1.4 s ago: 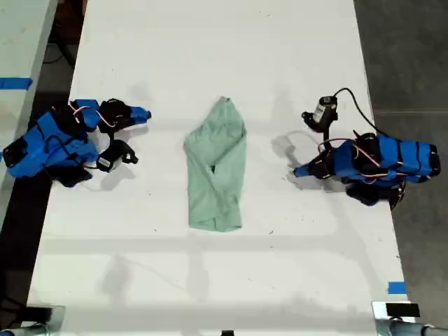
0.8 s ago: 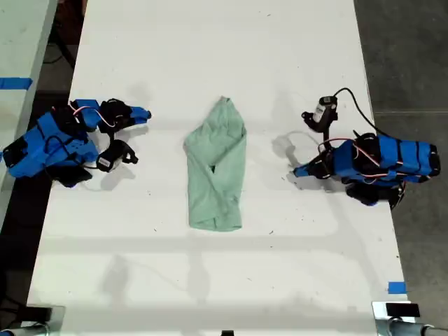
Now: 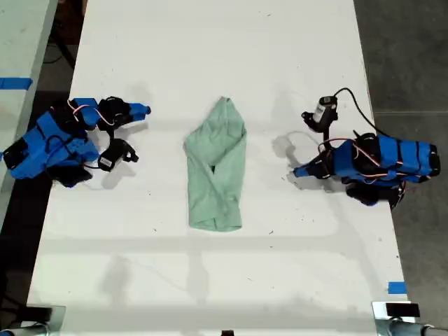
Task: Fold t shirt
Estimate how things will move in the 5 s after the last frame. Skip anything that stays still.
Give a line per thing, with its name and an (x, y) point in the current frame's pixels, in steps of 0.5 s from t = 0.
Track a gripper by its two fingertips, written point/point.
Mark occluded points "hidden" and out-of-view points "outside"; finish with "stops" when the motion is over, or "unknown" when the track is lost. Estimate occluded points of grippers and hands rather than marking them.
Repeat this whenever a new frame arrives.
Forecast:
green t-shirt: (216, 169) (216, 169) (216, 169) (216, 166) (214, 158) (212, 151) (212, 146) stops
robot's left gripper: (149, 117)/(152, 114) (157, 163)/(157, 163) (175, 175)/(178, 175) (198, 213)/(206, 215) (202, 215)/(202, 215) (191, 109)/(194, 110) (158, 48)/(160, 47) (154, 144)/(154, 144) (156, 157)/(157, 157) stops
robot's right gripper: (297, 173)/(296, 173) (292, 180)/(292, 180) (258, 177)/(252, 178) (240, 205)/(226, 212) (223, 207)/(223, 208) (233, 125)/(227, 127) (274, 83)/(272, 84) (290, 176)/(289, 176) (298, 186)/(297, 188) (299, 191)/(298, 193) (299, 191)/(298, 193)

